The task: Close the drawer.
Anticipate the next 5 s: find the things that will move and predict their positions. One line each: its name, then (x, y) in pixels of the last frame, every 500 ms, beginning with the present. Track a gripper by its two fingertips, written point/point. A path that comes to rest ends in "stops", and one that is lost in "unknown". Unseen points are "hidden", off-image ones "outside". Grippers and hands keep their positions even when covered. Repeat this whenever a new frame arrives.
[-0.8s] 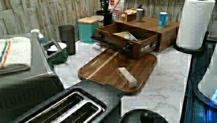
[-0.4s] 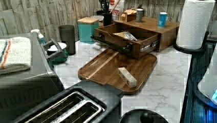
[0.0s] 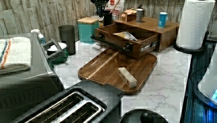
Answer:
wooden drawer with black handle: (126, 39) (126, 39) (126, 39) (126, 39) (126, 39) (126, 39) (126, 39) (128, 38) (133, 36) (142, 33) (144, 32)
snack packet: (125, 36) (125, 36) (125, 36) (125, 36) (125, 36) (125, 36) (125, 36) (128, 36) (132, 34) hidden hidden
black robot gripper: (100, 17)/(102, 17) (100, 27)/(101, 26) (98, 37)/(100, 36) (96, 45)/(97, 44) (96, 46)/(98, 45) (99, 52)/(101, 51) (103, 54)/(105, 53) (106, 51)/(108, 50) (111, 47)/(112, 46) (121, 42)/(123, 41) (125, 40)/(126, 40)

